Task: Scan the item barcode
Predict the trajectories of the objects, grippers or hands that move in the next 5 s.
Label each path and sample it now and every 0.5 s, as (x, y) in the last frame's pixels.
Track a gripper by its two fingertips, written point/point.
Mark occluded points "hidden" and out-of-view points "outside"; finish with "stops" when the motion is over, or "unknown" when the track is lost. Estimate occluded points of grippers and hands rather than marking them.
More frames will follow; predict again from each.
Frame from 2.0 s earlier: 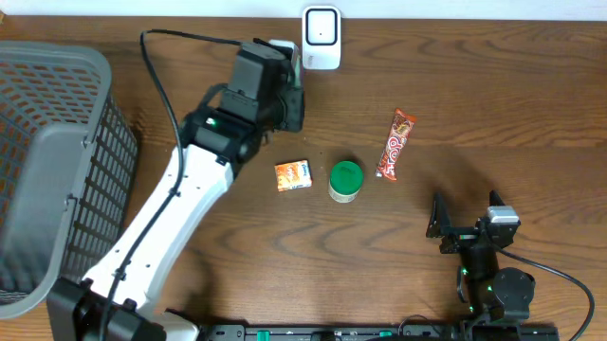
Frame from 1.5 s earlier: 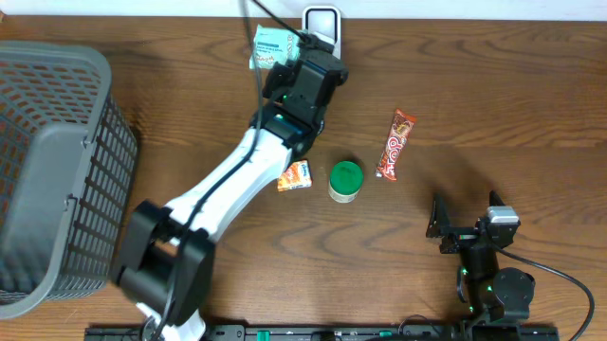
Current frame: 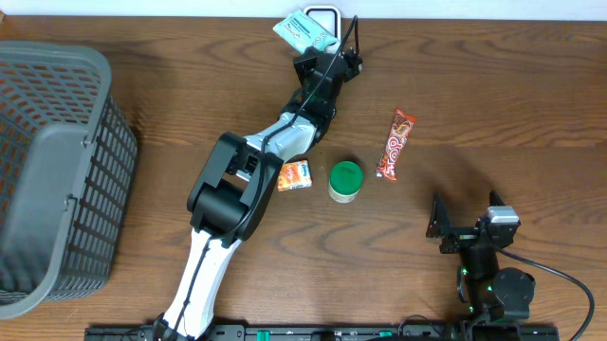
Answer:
light teal wipes packet: (305, 33) (319, 32) (313, 30) (307, 28) (301, 26) (308, 29) (315, 8) (314, 3) (305, 6) (283, 5) (261, 4)
robot's left gripper: (309, 48)/(309, 49) (322, 48)/(322, 49) (311, 48)/(311, 49) (310, 39)/(310, 40) (306, 40)/(306, 41) (313, 50)/(313, 52) (318, 19)/(318, 20) (310, 4)/(310, 4) (308, 20)/(308, 21) (301, 32)/(301, 33) outside

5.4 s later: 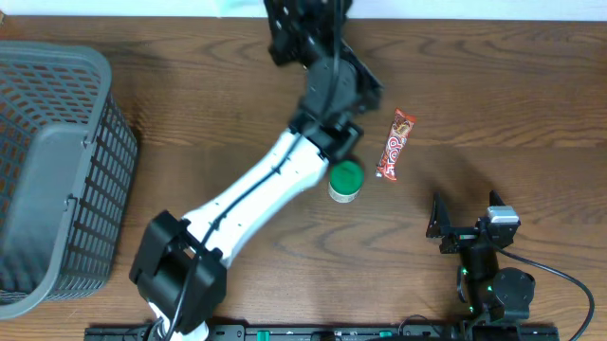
light teal wipes packet: (243, 3) (295, 34) hidden (358, 71) (364, 90) (364, 94) (367, 97) (366, 98) (377, 103) (485, 104) (583, 121)
robot's left gripper: outside (312, 38)/(313, 38) (358, 69)/(360, 70) (349, 55)/(350, 55) (352, 66)/(353, 66) (354, 69)/(355, 68) (360, 73)/(361, 72) (360, 72)/(360, 71) (346, 69)/(361, 58) (269, 73)/(308, 76) (243, 64)/(283, 71)
robot's right gripper: (438, 194)/(488, 192) (426, 207)/(470, 204) (458, 237)/(512, 244) (439, 223)/(484, 227) (407, 158)/(419, 159) (394, 143)/(394, 138) (374, 128)/(371, 125) (367, 109)/(367, 108) (376, 119)/(376, 119) (489, 115)/(489, 115) outside

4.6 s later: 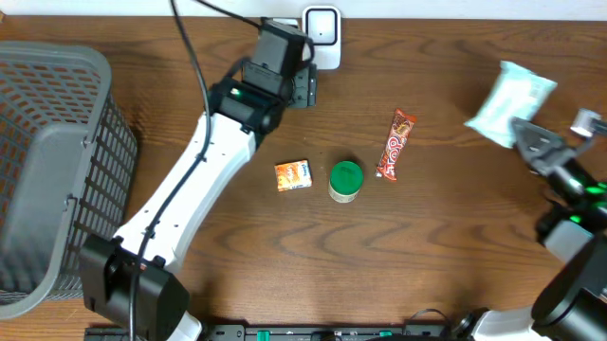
light teal wipes packet: (511, 104) (601, 125) (603, 187) (604, 222) (604, 221) hidden (604, 221) stops
robot's left gripper: (261, 70)/(301, 76) (242, 64)/(282, 71) (235, 90)/(273, 97) (240, 99)/(278, 105) (189, 26)/(238, 25) (99, 76)/(147, 63) (134, 144)/(175, 127) (144, 166)/(183, 150) (144, 168)/(183, 152) (145, 170)/(184, 154) (147, 179)/(185, 164)
robot's right gripper: (518, 121)/(518, 121) outside outside outside outside (425, 115)/(465, 139) (346, 159)/(391, 154) (328, 176)/(370, 164) (324, 196)/(363, 182) (325, 194)/(362, 181) (334, 195)/(360, 187)

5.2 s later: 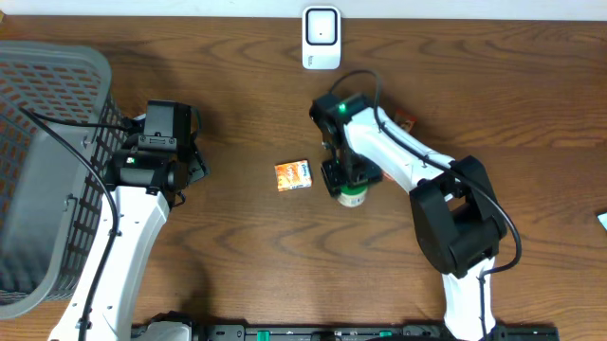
white jar with green lid: (352, 187) hidden hidden hidden hidden hidden hidden hidden (568, 152) (580, 189) (581, 194)
robot's right gripper: (339, 193)/(365, 185) (320, 67)/(352, 60) outside (315, 4)/(344, 3) (310, 19)/(337, 16) (313, 19)/(341, 17) (358, 13)/(391, 7) (503, 77)/(536, 88) (560, 145)/(585, 165) (579, 177)/(603, 202) (574, 172)/outside

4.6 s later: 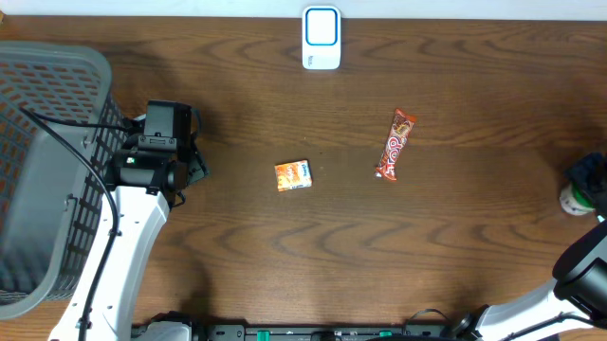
red candy bar: (396, 145) (396, 145) (396, 145) (396, 145) (396, 145) (396, 145) (391, 144) (387, 143) (374, 133) (348, 160) (336, 176)
robot's right gripper: (579, 179)/(602, 204) (589, 159)/outside (568, 21)/outside (382, 127)/(431, 114) (381, 163)/(417, 137) (378, 173)/(409, 145) (385, 179)/(405, 151) (393, 173)/(393, 173) (372, 165)/(372, 165) (350, 170)/(350, 170) (344, 200)/(344, 200)

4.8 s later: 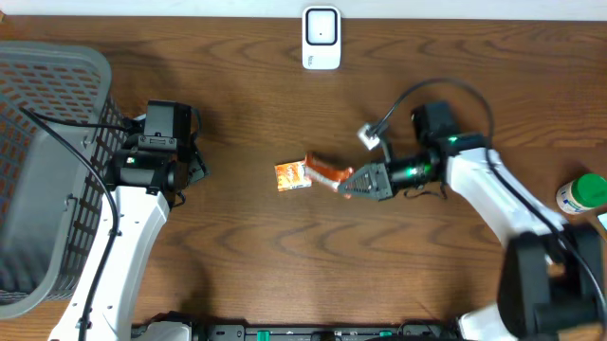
red candy bar: (332, 176) (341, 175) (347, 175) (344, 176) (345, 176) (345, 176) (346, 174) (348, 175) (348, 175) (348, 175) (341, 180)
robot's right gripper: (341, 190)/(341, 190) (367, 194)/(367, 194) (367, 191)/(381, 197) (376, 186)/(376, 186) (354, 172)/(354, 172) (343, 183)/(343, 183) (345, 188)/(345, 188) (338, 158)/(364, 152) (334, 178)/(363, 165) (334, 184)/(359, 167) (336, 181)/(336, 181)

